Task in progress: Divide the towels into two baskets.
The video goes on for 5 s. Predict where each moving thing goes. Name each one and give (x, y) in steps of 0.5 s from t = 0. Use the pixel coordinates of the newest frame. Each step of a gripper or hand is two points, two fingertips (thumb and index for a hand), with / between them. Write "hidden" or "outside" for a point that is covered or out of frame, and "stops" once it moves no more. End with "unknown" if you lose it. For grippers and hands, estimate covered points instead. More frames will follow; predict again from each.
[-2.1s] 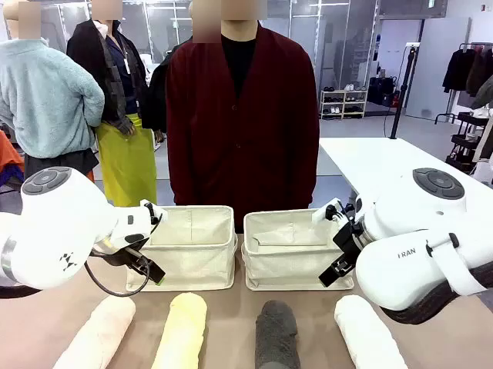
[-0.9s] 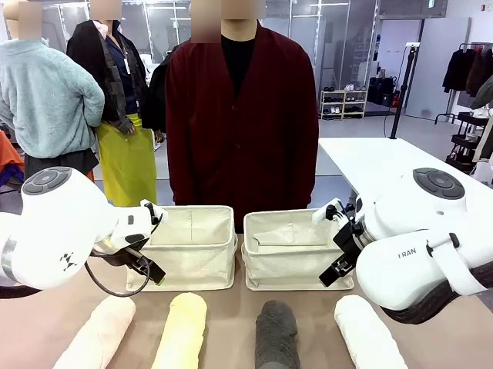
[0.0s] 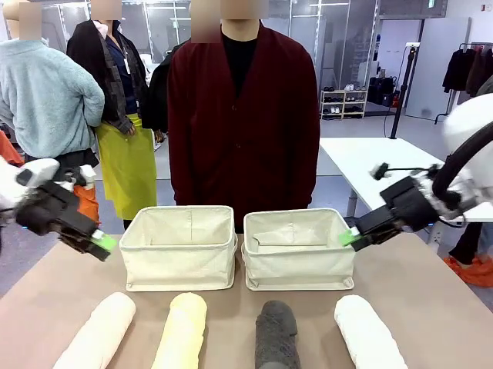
hand on the left: outside outside outside outside (196, 178)/(192, 187) (191, 193)/(184, 210) (191, 195)/(184, 213) (187, 194)/(182, 212) (182, 194)/(178, 211) (181, 195)/(177, 213) (181, 197)/(178, 215)
robot's left gripper: (118, 250)/(111, 257) (28, 226)/(44, 248) outside outside outside outside outside (16, 237)/(13, 248) (68, 282)/(53, 280) (94, 288)/(70, 289) (92, 287)/(68, 288)
robot's right gripper: (351, 248)/(338, 243) (427, 240)/(429, 214) outside outside stops

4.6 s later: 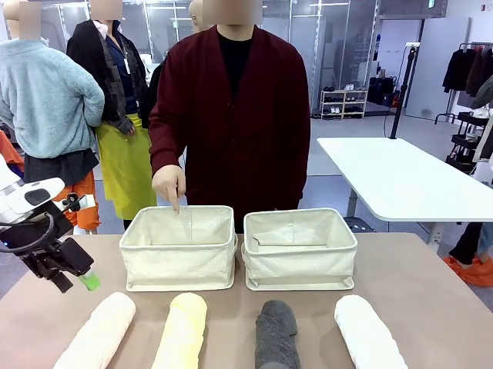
pale pink rolled towel: (94, 339) (94, 339) (94, 339) (94, 339) (94, 339) (93, 336) (90, 328) (91, 319) (99, 309) (107, 295) (121, 262)
robot's left gripper: (94, 288)/(70, 289) (95, 288)/(69, 289) (115, 302)/(85, 303) (114, 311)/(81, 312) (113, 327)/(81, 327) (106, 340)/(95, 340) (108, 336)/(96, 336) (101, 306)/(90, 303) (113, 305)/(109, 294) (120, 302)/(117, 291) (132, 264)/(132, 250)

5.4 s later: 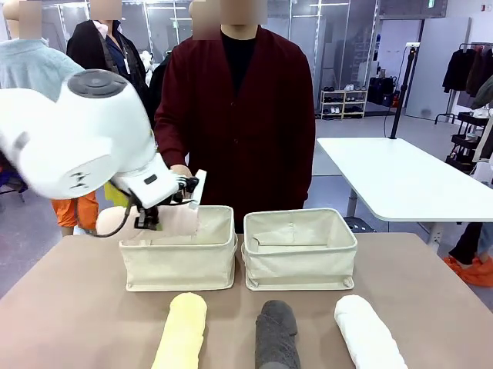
pale pink rolled towel: (147, 222) (171, 222) (178, 235) (187, 250) stops
hand on the left: (189, 196)/(185, 215) outside outside outside outside outside outside outside outside outside (200, 200)/(195, 209)
robot's left gripper: (159, 227)/(162, 215) (180, 226)/(184, 216) (175, 234)/(185, 211) (179, 233)/(186, 209) (179, 234)/(187, 209) (174, 225)/(179, 201) (127, 226)/(132, 208) (44, 245)/(55, 242) outside/(11, 266) (1, 260)/(16, 269) outside/(15, 268)

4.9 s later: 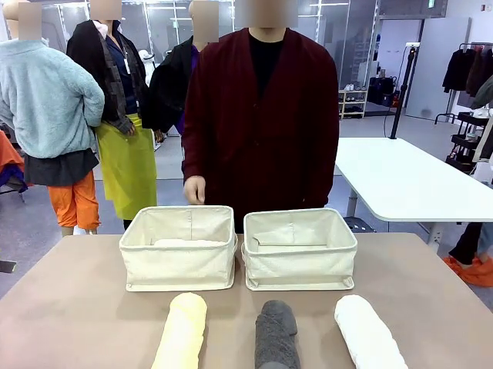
yellow rolled towel: (180, 338) (180, 338) (180, 338) (180, 338) (180, 338) (180, 338) (180, 338) (180, 338) (183, 339) (180, 333) (140, 308)
hand on the left: (202, 202)/(197, 209) (194, 193)/(186, 208) (194, 198)/(186, 215) (193, 194)/(186, 213) (188, 192)/(182, 211) (186, 194)/(181, 212) (184, 196)/(178, 215) (184, 196)/(179, 216) (184, 195)/(178, 215) (185, 193)/(179, 213) (186, 192)/(181, 211)
robot's left gripper: outside/(14, 267) outside/(15, 268) (12, 257)/(27, 266) (88, 249)/(85, 260) (162, 270)/(141, 278) (187, 299)/(156, 300) (194, 326)/(160, 325) (200, 346)/(165, 344) (201, 344)/(176, 344) (195, 341)/(182, 341) (153, 306)/(145, 300)

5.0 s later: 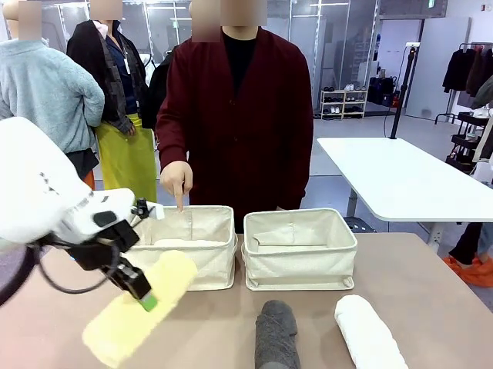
yellow rolled towel: (140, 308) (130, 300) (133, 283) (156, 229) (168, 212) (174, 218) (180, 229) (180, 234) stops
robot's left gripper: (153, 306)/(145, 300) (140, 304)/(137, 294) (142, 283)/(141, 271) (158, 235)/(161, 224) (173, 212)/(176, 203) (172, 220)/(177, 198) (173, 218)/(179, 194) (175, 221)/(181, 197) (176, 220)/(181, 196) (150, 208)/(154, 186) (69, 216)/(83, 206)

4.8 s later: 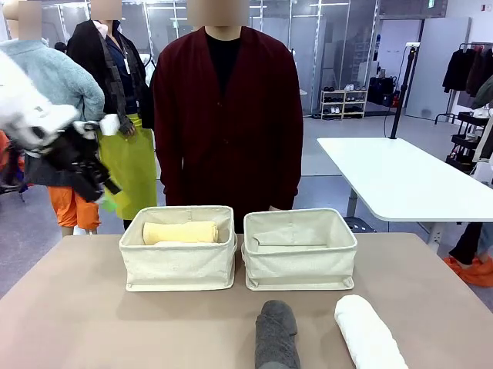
hand on the right: outside outside outside (286, 183)/(290, 196) (287, 188)/(294, 204) (289, 194)/(299, 213) (283, 196)/(295, 215) (279, 198)/(292, 218) stops
robot's left gripper: (110, 210)/(116, 193) (17, 233)/(37, 233) outside stops
robot's right gripper: outside outside outside outside outside outside (461, 259)/(442, 234) (430, 291)/(401, 271) (403, 303)/(372, 286) (388, 320)/(355, 307) (370, 334)/(345, 328)

